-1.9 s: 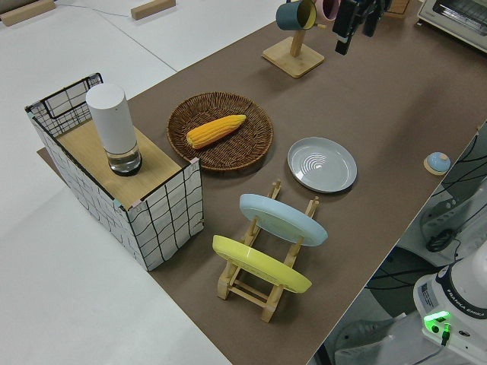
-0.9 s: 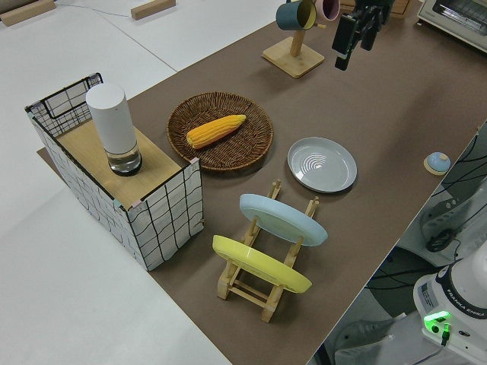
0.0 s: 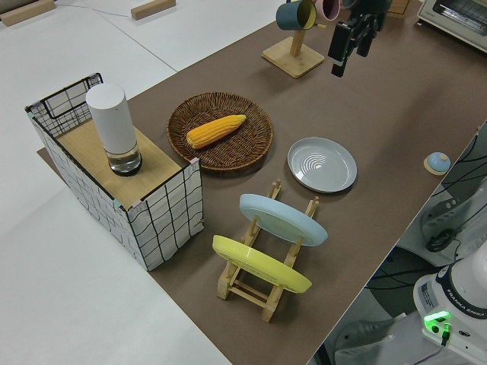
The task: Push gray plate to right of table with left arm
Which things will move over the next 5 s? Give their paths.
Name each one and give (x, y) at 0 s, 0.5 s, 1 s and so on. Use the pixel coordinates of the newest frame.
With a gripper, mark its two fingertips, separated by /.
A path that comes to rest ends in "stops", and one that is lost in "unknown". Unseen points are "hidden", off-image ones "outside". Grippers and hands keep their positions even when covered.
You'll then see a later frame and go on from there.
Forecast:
gray plate: (322, 165) (322, 165) (322, 165) (322, 165) (326, 160) (333, 151) (340, 142) (354, 131) (372, 118) (389, 105) (396, 96)
black robot gripper: (337, 75)/(362, 55) (323, 111)/(346, 89) (309, 146)/(330, 124) (296, 177)/(316, 155) (297, 184)/(316, 163) (311, 173)/(327, 153) (324, 162)/(339, 142) (341, 150)/(355, 130) (361, 137)/(374, 118) (380, 124)/(394, 106) (388, 115)/(401, 97)

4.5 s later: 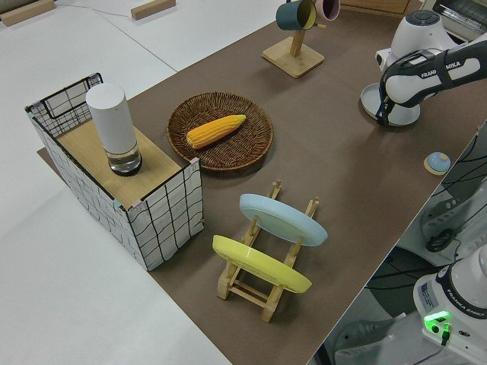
gray plate: (390, 104) (397, 95) (403, 87) (408, 80) stops
black robot gripper: (381, 123)/(395, 105) (388, 114)/(402, 96) (395, 105)/(409, 88) (398, 98)/(412, 81) (389, 100)/(405, 83) (380, 102)/(397, 85) (370, 102)/(388, 84) (356, 93)/(376, 75) (343, 84)/(365, 66) (343, 63)/(366, 44) (346, 40)/(370, 20)

